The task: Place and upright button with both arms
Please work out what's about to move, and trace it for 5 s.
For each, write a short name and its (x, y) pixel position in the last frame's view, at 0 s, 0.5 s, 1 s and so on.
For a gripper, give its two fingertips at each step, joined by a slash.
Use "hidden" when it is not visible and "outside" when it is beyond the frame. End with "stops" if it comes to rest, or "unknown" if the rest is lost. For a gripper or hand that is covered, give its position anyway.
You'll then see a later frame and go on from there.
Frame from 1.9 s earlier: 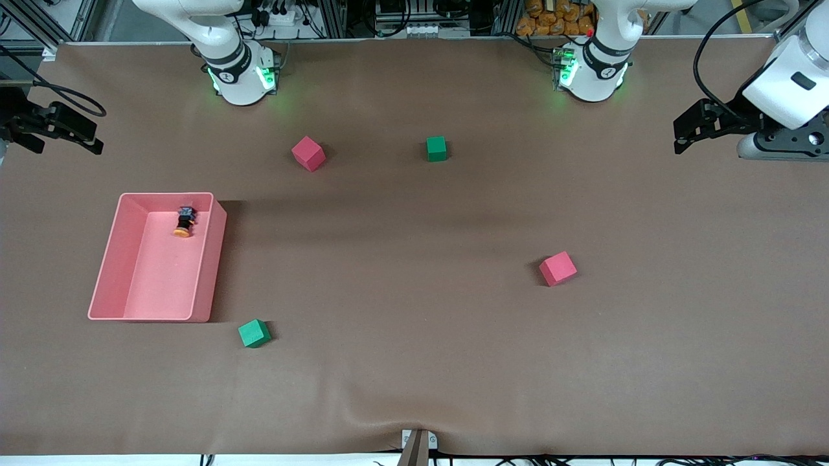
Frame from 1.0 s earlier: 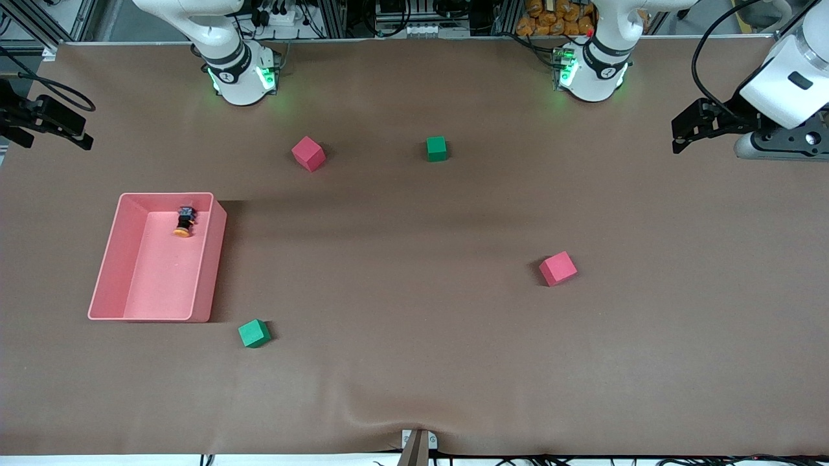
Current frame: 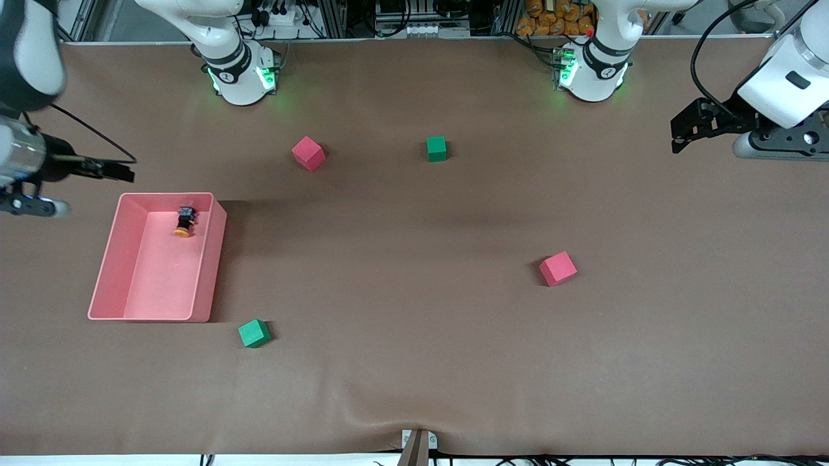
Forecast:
robot's left gripper: (676, 149)/(735, 151) (674, 149)/(732, 152) (670, 154)/(728, 157) (671, 156)/(729, 159) (716, 155)/(774, 153) (721, 139)/(781, 137) (725, 140)/(782, 138) (721, 141)/(777, 139) stops
robot's right gripper: (86, 170)/(129, 176) (118, 203)/(156, 208) (134, 216)/(168, 218) (149, 223)/(182, 223) (156, 223)/(188, 223) (164, 221)/(195, 220) (167, 218)/(199, 218) (171, 215)/(201, 216) (181, 216)/(194, 216) (178, 219)/(192, 219) (152, 224)/(168, 224)

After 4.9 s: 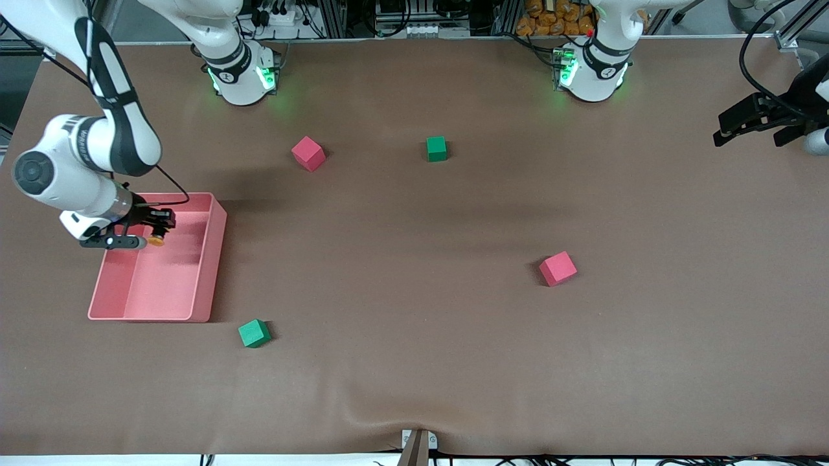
black push button with orange cap: (159, 230) (230, 244) (301, 258) (400, 253) (439, 239) (444, 236) (444, 236) (444, 236) (444, 236) (444, 236) hidden
robot's left gripper: (718, 142)/(774, 141) (718, 142)/(774, 141) (718, 142)/(774, 141) (714, 145)/(769, 145) (708, 149)/(763, 148) (694, 148)/(749, 149) (686, 150)/(740, 152) (649, 165)/(696, 166) (555, 191)/(600, 187) (485, 220)/(527, 216) (444, 239)/(482, 234)
robot's right gripper: (157, 224)/(172, 224) (169, 239)/(187, 236) (284, 254)/(302, 249) (395, 252)/(411, 249) (431, 235)/(446, 233) (433, 232)/(451, 229) (420, 237)/(456, 233) (326, 239)/(369, 236) (227, 242)/(271, 238) (114, 219)/(162, 215) (62, 197)/(112, 192)

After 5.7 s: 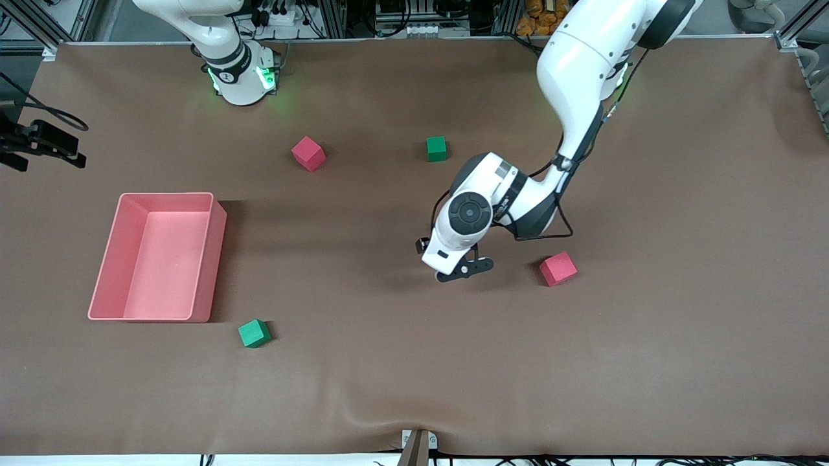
robot's left gripper: (428, 248)/(461, 239) (427, 247)/(458, 236) (424, 239)/(454, 228) (431, 237)/(455, 228) (429, 235)/(453, 226) (432, 235)/(452, 228) (435, 234)/(448, 229) (422, 230)/(436, 224) (418, 222)/(432, 215) (413, 217)/(425, 207) (412, 221)/(425, 211)
robot's right gripper: (28, 166)/(82, 163) (29, 155)/(82, 156) (37, 149)/(90, 148) (32, 148)/(86, 147) (35, 144)/(88, 143) stops

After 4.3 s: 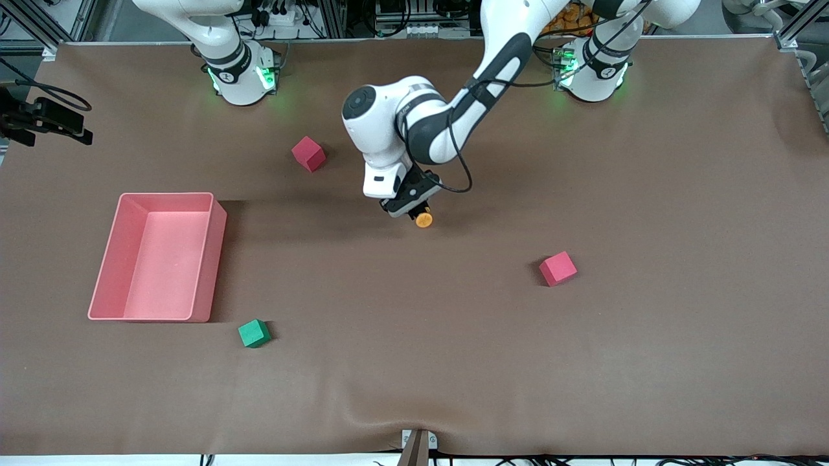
robot's left gripper: (412, 216)/(425, 208) (410, 214)/(422, 205) (411, 229)/(423, 220) (408, 227)/(421, 220) (414, 232)/(426, 225) (417, 235)/(429, 228) (417, 236)/(431, 229) (406, 237)/(434, 222) (405, 227)/(433, 212) (393, 206)/(422, 188) (390, 178)/(426, 160)

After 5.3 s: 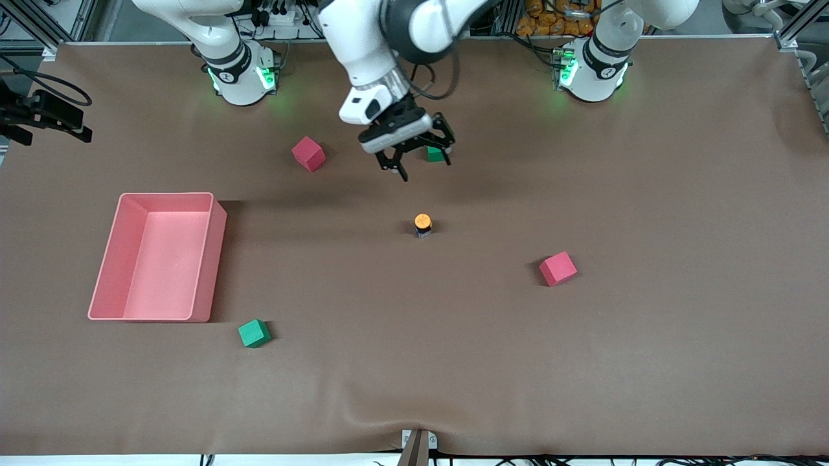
robot's left gripper: (408, 180)/(448, 165) (479, 190)/(529, 181) (587, 201)/(641, 192) (672, 210)/(724, 202) (702, 194)/(753, 189) (705, 136)/(759, 133) (719, 126)/(775, 125) (733, 151)/(788, 151) (739, 156)/(794, 156) (737, 160)/(792, 159) (735, 164)/(789, 163)

